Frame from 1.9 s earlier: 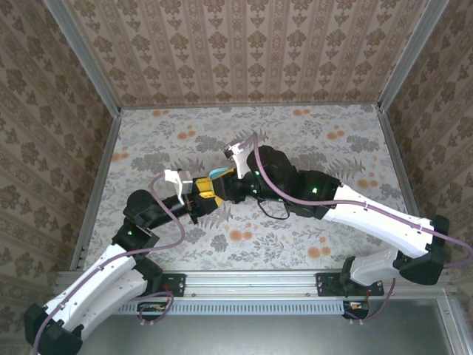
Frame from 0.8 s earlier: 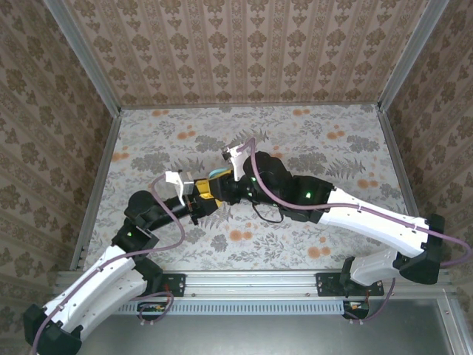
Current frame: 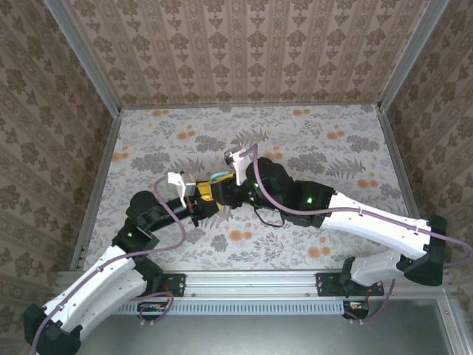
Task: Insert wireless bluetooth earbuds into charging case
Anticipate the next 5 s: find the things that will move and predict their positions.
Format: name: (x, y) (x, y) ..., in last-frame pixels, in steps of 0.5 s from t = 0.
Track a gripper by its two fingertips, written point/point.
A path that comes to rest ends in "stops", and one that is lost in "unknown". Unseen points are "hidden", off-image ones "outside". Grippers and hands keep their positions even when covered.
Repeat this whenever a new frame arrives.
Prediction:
robot's right gripper: (208, 182)/(216, 178) (212, 183)/(219, 179) (217, 183)/(224, 178) (220, 183)/(228, 179) (211, 184)/(218, 180) (208, 185)/(218, 179) (205, 185)/(217, 177) (208, 178)/(218, 172) (214, 175)/(219, 173) (220, 177)/(222, 175) (217, 181)/(218, 180)

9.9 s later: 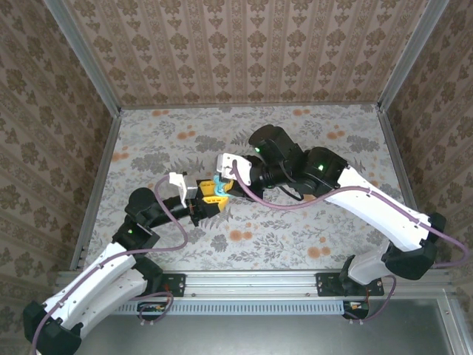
robot's right gripper: (223, 182)/(223, 179) (222, 185)/(221, 182) (221, 192)/(220, 181) (229, 185)/(229, 168) (228, 170)/(233, 165) (214, 177)/(220, 176) (218, 177)/(225, 175) (216, 177)/(220, 176) (218, 181)/(221, 179) stops

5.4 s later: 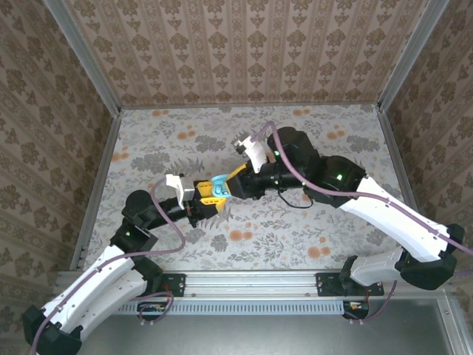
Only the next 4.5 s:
light blue earbud charging case: (222, 186) (225, 186) (226, 187) (225, 186) (223, 183) (227, 186) (235, 194) (238, 197) stops
robot's left gripper: (222, 188)/(225, 196) (223, 187)/(226, 196) (224, 186)/(227, 195) (223, 184)/(226, 192) (222, 181)/(225, 190) (202, 171)/(219, 194) (178, 184)/(203, 196) (169, 187)/(195, 195) (139, 191)/(167, 189) (143, 180)/(169, 178)
robot's right gripper: (223, 179)/(228, 173) (226, 170)/(237, 164) (230, 181)/(238, 178) (232, 182)/(243, 181) (217, 178)/(223, 180) (227, 170)/(231, 172) (229, 187)/(234, 187) (231, 188)/(243, 190) (272, 159)/(299, 153) (320, 172)/(348, 172)

